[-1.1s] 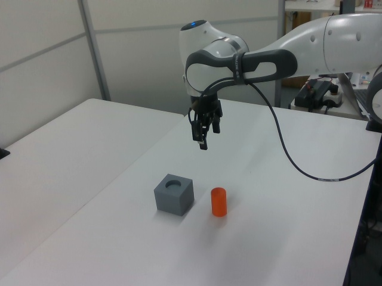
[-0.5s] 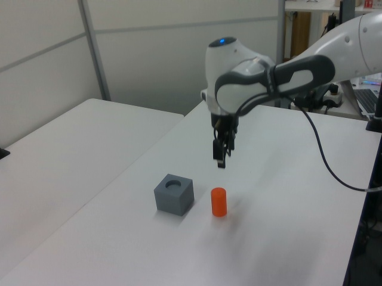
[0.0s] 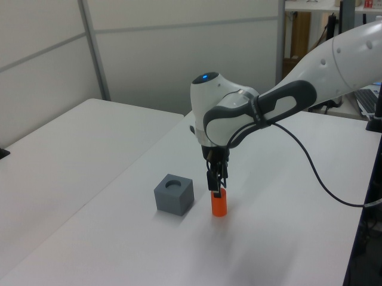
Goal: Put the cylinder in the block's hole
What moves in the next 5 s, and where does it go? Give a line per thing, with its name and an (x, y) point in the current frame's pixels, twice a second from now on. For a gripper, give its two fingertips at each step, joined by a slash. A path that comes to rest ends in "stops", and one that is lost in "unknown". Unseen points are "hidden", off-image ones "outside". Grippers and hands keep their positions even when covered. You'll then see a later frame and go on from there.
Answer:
orange cylinder: (219, 202) (219, 201) (213, 200) (213, 200) (212, 200) (209, 198) (194, 180) (180, 168) (173, 175) stops
gripper: (225, 179)/(218, 197) (227, 187)/(223, 200) (225, 196)/(224, 200) (223, 187)/(220, 201) (220, 185)/(216, 201) (214, 188)/(211, 198) (200, 168)/(195, 177) (186, 155)/(181, 163) (180, 164)/(174, 172) (180, 165)/(175, 173) (183, 163)/(176, 174)

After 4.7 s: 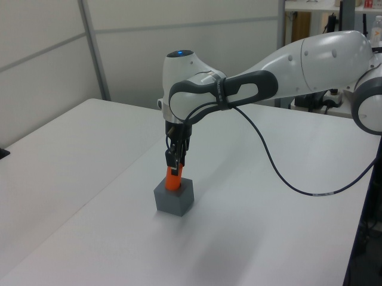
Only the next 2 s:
gripper: (181, 166)/(175, 174) (184, 158)/(175, 173) (209, 143)/(200, 159) (215, 141)/(206, 156) (216, 141)/(206, 156)

